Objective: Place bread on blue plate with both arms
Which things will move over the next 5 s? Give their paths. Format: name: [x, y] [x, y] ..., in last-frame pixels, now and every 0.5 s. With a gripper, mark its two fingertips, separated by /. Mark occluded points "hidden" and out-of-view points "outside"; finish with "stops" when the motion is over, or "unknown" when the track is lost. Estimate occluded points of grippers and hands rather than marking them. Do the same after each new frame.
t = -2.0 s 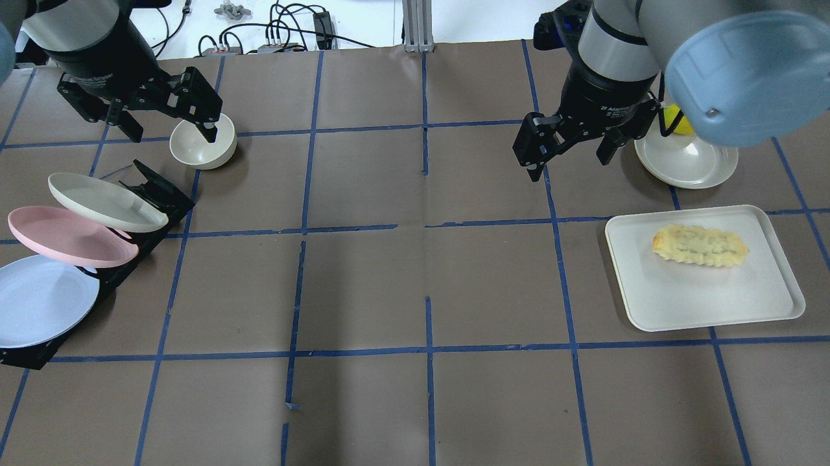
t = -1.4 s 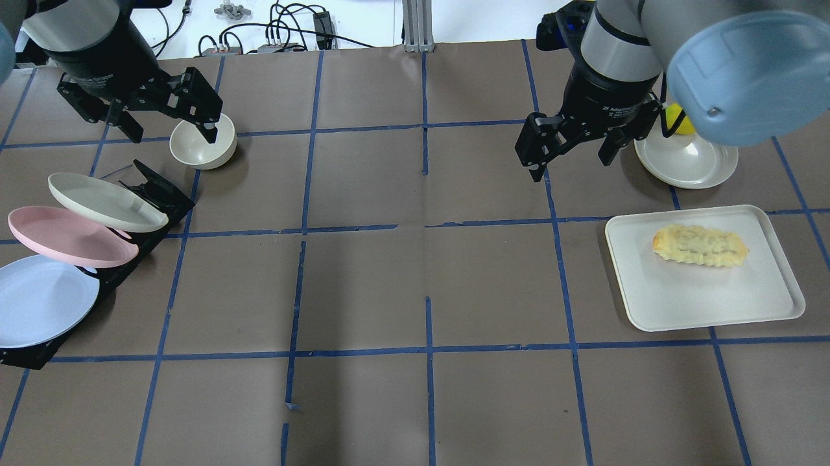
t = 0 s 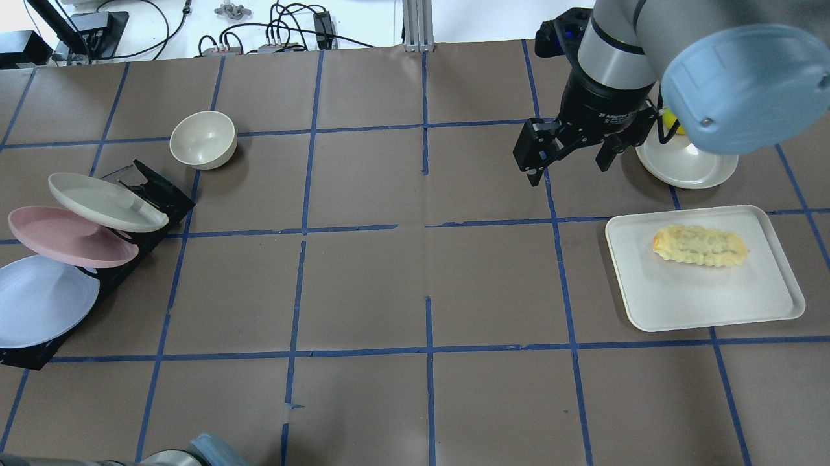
blue plate: [36, 300] [36, 300] [36, 300] [36, 300] [36, 300] [36, 300] [28, 301] [16, 303] [3, 305] [38, 302] [119, 268]
yellow bread: [700, 246] [700, 246] [700, 246] [700, 246] [700, 246] [700, 248] [696, 244] [690, 240] [683, 235] [666, 224] [659, 218]
robot's left gripper: outside outside outside/[9, 277] outside/[17, 287] outside/[15, 291] outside/[7, 289] outside outside outside outside [67, 257]/[72, 255]
robot's right gripper: [535, 178]/[597, 166] [589, 177]/[638, 159] [628, 198]/[658, 168] [664, 216]/[683, 178] [676, 250]/[690, 211] [686, 271]/[699, 235] [674, 264]/[685, 238] [676, 238]/[679, 233] [663, 233]/[667, 228] [641, 224]/[646, 219] [633, 214]/[639, 209]

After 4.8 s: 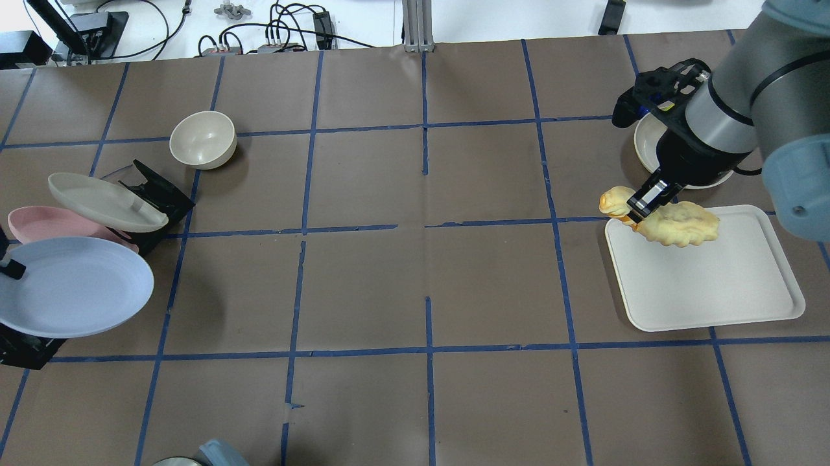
blue plate: [73, 287] [173, 244] [258, 210] [340, 195] [405, 202] [418, 216] stops
yellow bread: [661, 219] [656, 218] [630, 219] [572, 211] [505, 193] [471, 189] [446, 197] [410, 215] [400, 219] stops
robot's left gripper: [14, 278]/[18, 277] [127, 237]/[131, 235] [224, 204]/[227, 201] [312, 192]/[315, 190] [366, 208]/[370, 206] [353, 213]/[367, 204] [250, 202]/[293, 179] [171, 184]/[230, 168] [177, 167]/[245, 161] [149, 153]/[221, 147] [122, 180]/[196, 169]
robot's right gripper: [633, 217]/[639, 212] [628, 216]/[634, 211] [599, 216]/[605, 211] [542, 207]/[548, 203] [475, 184]/[481, 181] [446, 175]/[452, 173] [425, 188]/[432, 186] [401, 185]/[430, 174] [413, 180]/[455, 160] [499, 180]/[543, 155] [575, 188]/[627, 165]

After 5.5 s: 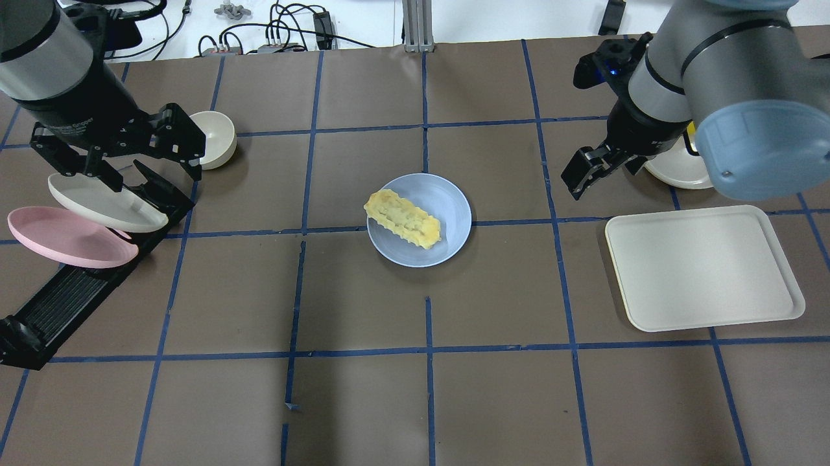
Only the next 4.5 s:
robot's left gripper: [128, 181]/[200, 172] [145, 179]/[216, 172] [147, 176]/[218, 169] [147, 174]/[217, 169] [147, 174]/[217, 168] [147, 174]/[218, 169] [146, 170]/[217, 164] [152, 158]/[222, 151] stops
robot's right gripper: [575, 197]/[628, 176] [578, 196]/[631, 175] [574, 195]/[628, 175] [575, 182]/[635, 164] [574, 171]/[635, 153] [574, 167]/[635, 149] [574, 166]/[634, 148] [571, 168]/[631, 148] [556, 177]/[615, 156] [554, 180]/[613, 159]

